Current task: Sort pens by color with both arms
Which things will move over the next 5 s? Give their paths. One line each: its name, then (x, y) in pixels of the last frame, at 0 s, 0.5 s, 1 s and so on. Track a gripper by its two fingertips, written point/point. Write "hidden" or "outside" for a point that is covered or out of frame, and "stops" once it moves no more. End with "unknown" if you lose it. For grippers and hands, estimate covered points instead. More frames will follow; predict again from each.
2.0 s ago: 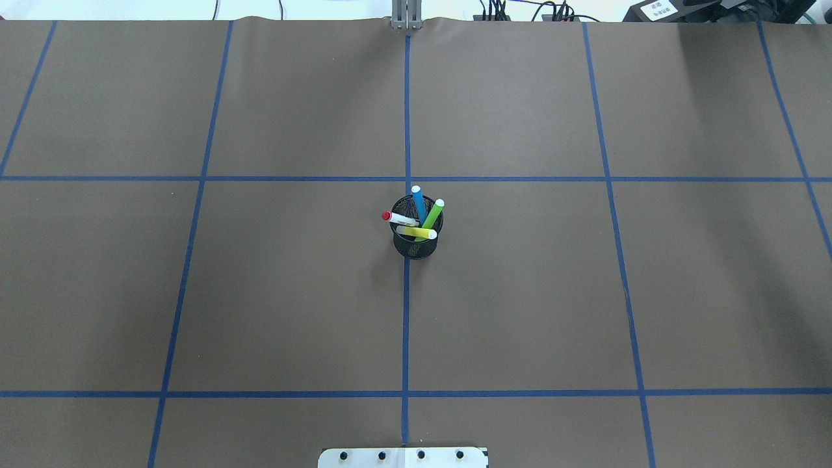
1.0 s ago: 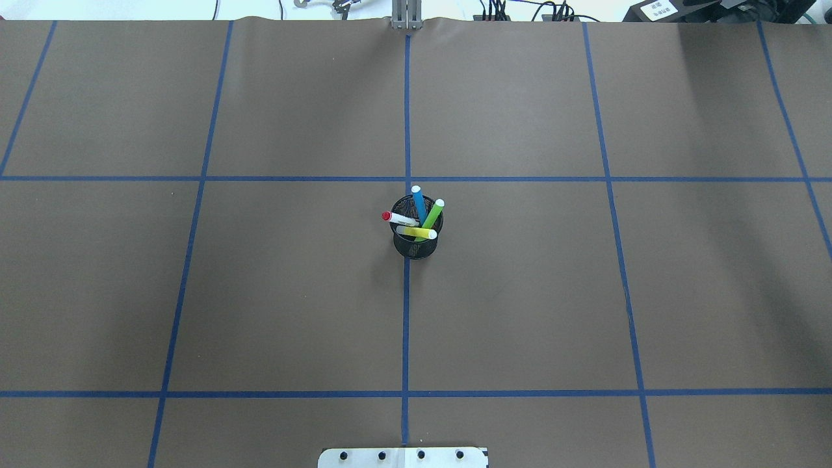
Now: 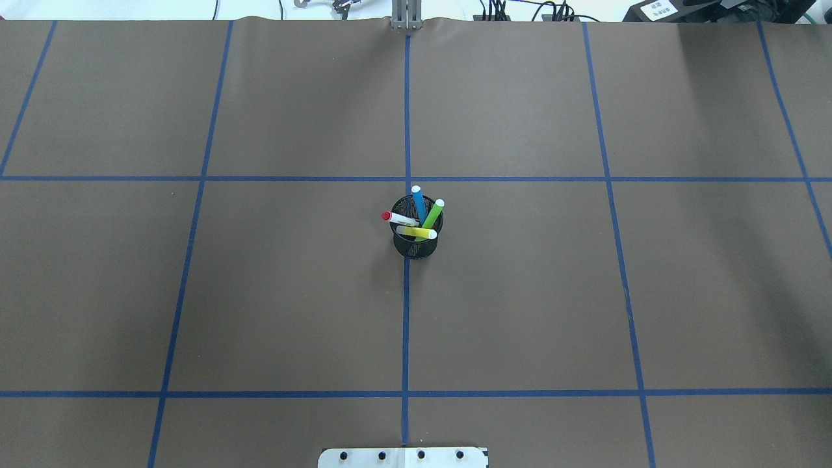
robot's right gripper: outside outside (818, 175)/outside (712, 147)/(764, 150) (580, 156)/(632, 153) (462, 168)/(507, 164) (386, 168)/(438, 159) (401, 194)/(440, 179) (406, 208)/(431, 197) (412, 206)/(425, 200) (412, 201)/(427, 194)

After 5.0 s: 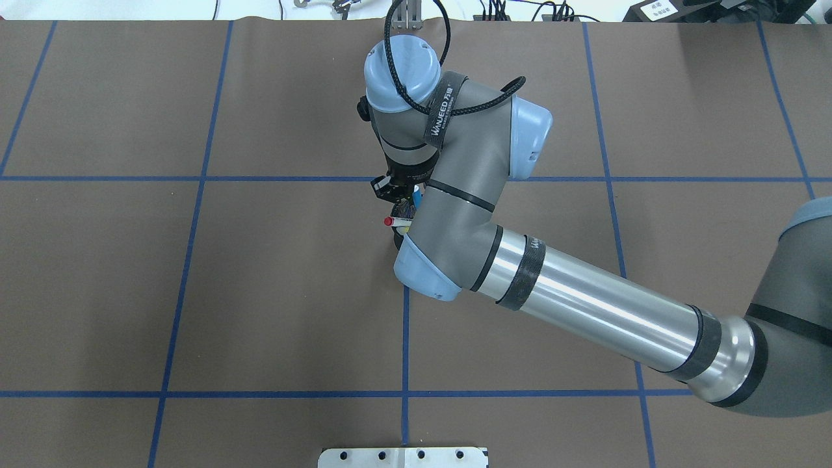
blue pen: (419, 208) hidden hidden hidden hidden hidden hidden (430, 126) (447, 109) (458, 107) (473, 118)
robot's right gripper: (411, 201)/(428, 193) (407, 203)/(434, 190) (397, 198)/(424, 188) (403, 199)/(426, 190) (409, 198)/(423, 192) (414, 192)/(423, 189) (413, 168)/(423, 164) (424, 115)/(435, 111) (451, 85)/(462, 84) (459, 91)/(468, 92) (476, 104)/(485, 106)

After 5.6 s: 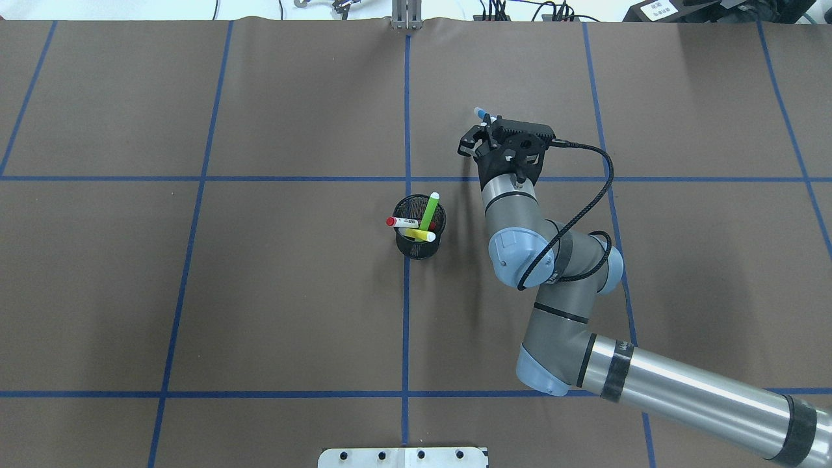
blue pen: (490, 130) (489, 132) (488, 135) (487, 140) (486, 151) stops
robot's left gripper: outside outside outside outside outside outside outside outside/(47, 101) (194, 165)/(250, 147) (298, 197)/(350, 182) (348, 218)/(396, 204)
robot's right gripper: (488, 118)/(497, 119) (495, 121)/(504, 122) (499, 125)/(508, 126) (485, 128)/(493, 129) (483, 138)/(492, 140) (462, 145)/(496, 148) (453, 136)/(502, 141) (485, 107)/(535, 113) (562, 78)/(615, 91) (642, 119)/(693, 124) (672, 147)/(722, 145)

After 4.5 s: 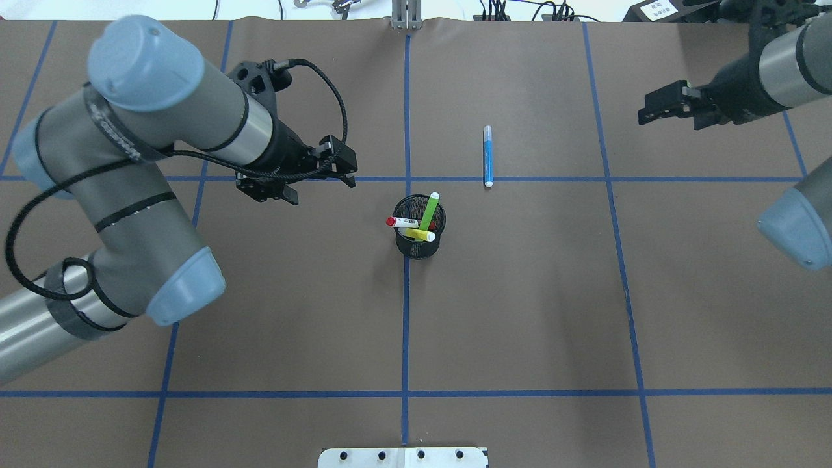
red and white marker: (411, 224) (411, 224) (411, 224) (411, 224) (411, 224) (413, 217) (416, 208) (417, 203) hidden hidden hidden
robot's left gripper: (298, 197)/(350, 182) (348, 218)/(396, 204) (367, 223)/(407, 211) (376, 228)/(410, 218) (388, 228)/(403, 224) (392, 226)/(402, 223) (401, 219)/(411, 216) (385, 186)/(396, 182) (386, 131)/(396, 126) (425, 106)/(435, 101) (423, 103)/(432, 98)
robot's right gripper: (641, 119)/(692, 123) (672, 147)/(722, 145) (675, 149)/(725, 147) (676, 148)/(726, 146) (682, 148)/(732, 145) (690, 144)/(740, 140) (690, 143)/(740, 138) (690, 140)/(740, 136) (693, 137)/(744, 133) stops

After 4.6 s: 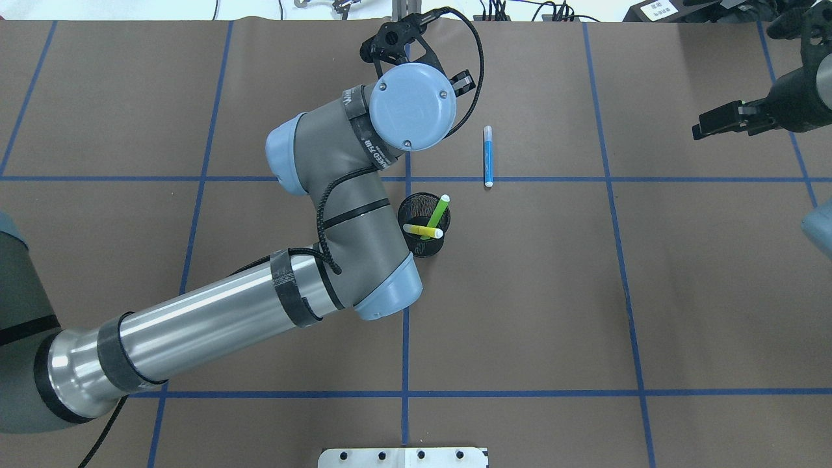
robot's left gripper: (428, 102)/(437, 97) (425, 105)/(433, 100) (435, 116)/(443, 112) (440, 134)/(449, 130) (439, 143)/(454, 136) (433, 138)/(469, 123) (390, 122)/(428, 107) (274, 134)/(313, 126) (193, 132)/(232, 122) (147, 134)/(187, 125) (145, 134)/(185, 125)
robot's right gripper: (696, 134)/(747, 129) (698, 133)/(750, 129) (700, 134)/(751, 130) (700, 133)/(752, 130) (698, 132)/(750, 128) (695, 130)/(747, 126) (659, 109)/(711, 110) (529, 138)/(579, 150) (464, 192)/(512, 202) (446, 194)/(489, 199) (429, 188)/(465, 192)

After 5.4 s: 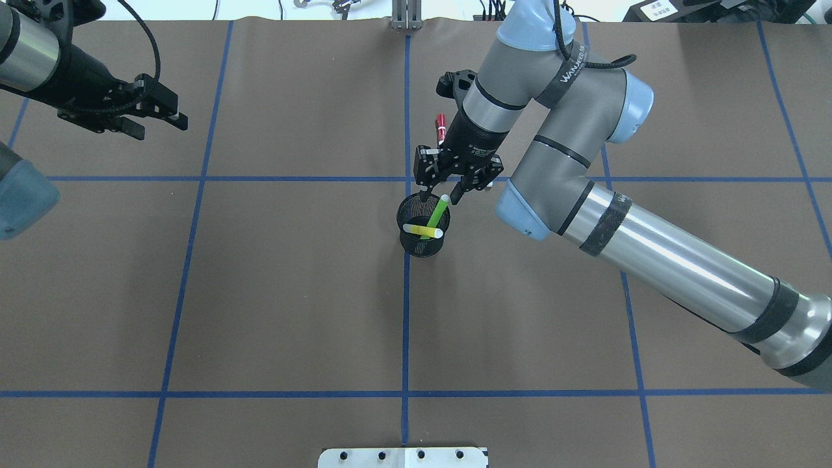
green pen: (434, 218) (434, 218) (431, 217) (432, 210) (430, 188) (430, 142) (415, 96) (396, 91) hidden hidden hidden
robot's right gripper: (422, 198)/(453, 201) (424, 204)/(449, 206) (434, 204)/(442, 204) (438, 195)/(446, 196) (439, 171)/(447, 172) (442, 122)/(451, 123) (426, 80)/(435, 80) (388, 97)/(398, 96) (390, 96)/(399, 96) (392, 100)/(401, 100) (396, 110)/(404, 110)

